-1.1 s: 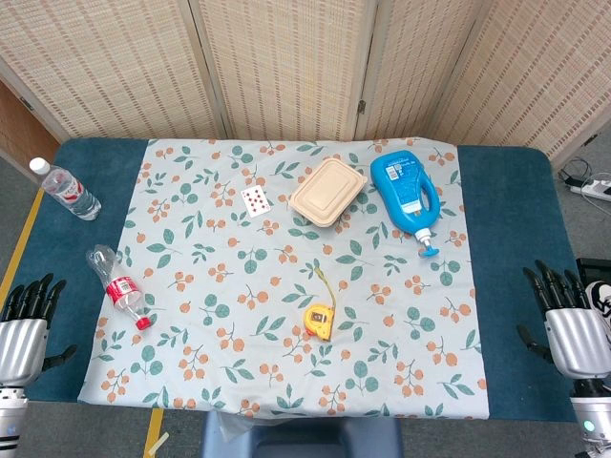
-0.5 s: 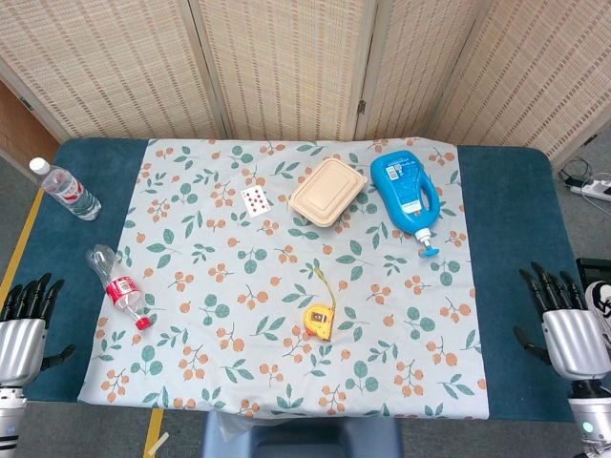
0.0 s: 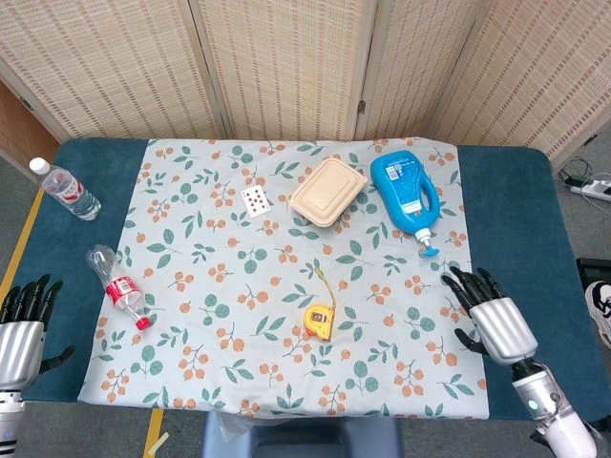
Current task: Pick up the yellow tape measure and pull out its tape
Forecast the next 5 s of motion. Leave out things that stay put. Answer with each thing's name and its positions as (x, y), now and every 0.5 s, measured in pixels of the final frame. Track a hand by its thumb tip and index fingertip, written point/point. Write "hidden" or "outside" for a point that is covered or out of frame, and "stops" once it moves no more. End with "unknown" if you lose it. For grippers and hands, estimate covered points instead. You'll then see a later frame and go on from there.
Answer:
yellow tape measure: (319, 322) (319, 322) (319, 322) (315, 320) (309, 316) (307, 312) (306, 309) (305, 300) (295, 283) (276, 280) (268, 284)
left robot hand: (74, 347)/(62, 281) (72, 348)/(58, 283) (72, 350)/(59, 283) (67, 352)/(54, 286) (65, 353)/(52, 286) (68, 353)/(54, 286) (68, 352)/(55, 285) (96, 332)/(87, 267) (191, 309)/(195, 244) (253, 305)/(265, 243) (263, 301)/(276, 240)
right robot hand: (456, 330)/(442, 277) (397, 330)/(372, 287) (361, 333)/(330, 295) (326, 333)/(293, 298) (308, 327)/(276, 292) (319, 322)/(290, 289) (315, 318)/(292, 291) (311, 313)/(293, 282) (297, 300)/(289, 264) (276, 297)/(273, 260) (267, 300)/(264, 263)

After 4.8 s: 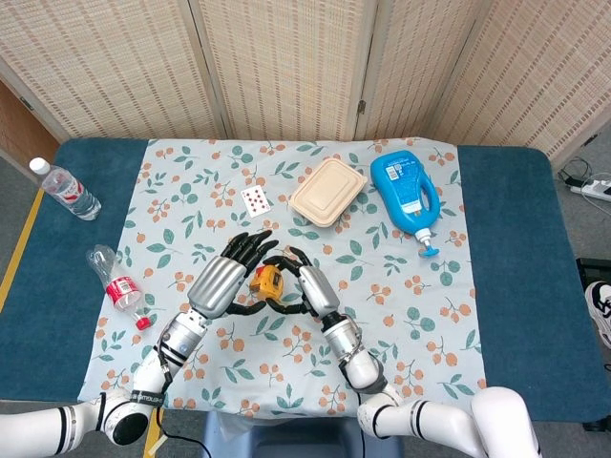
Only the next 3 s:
yellow tape measure: (267, 283) (268, 284) (269, 284) (270, 281) (271, 280) (283, 275) (329, 273)
left robot hand: (264, 302)/(278, 241) (261, 299)/(274, 238) (258, 294)/(269, 239) (252, 281)/(267, 249) (250, 276)/(257, 268) (229, 261)/(236, 260) (172, 237)/(178, 235)
right robot hand: (267, 300)/(264, 262) (267, 301)/(264, 264) (268, 300)/(265, 264) (268, 298)/(265, 262) (269, 296)/(267, 260) (282, 291)/(279, 256) (330, 289)/(327, 253)

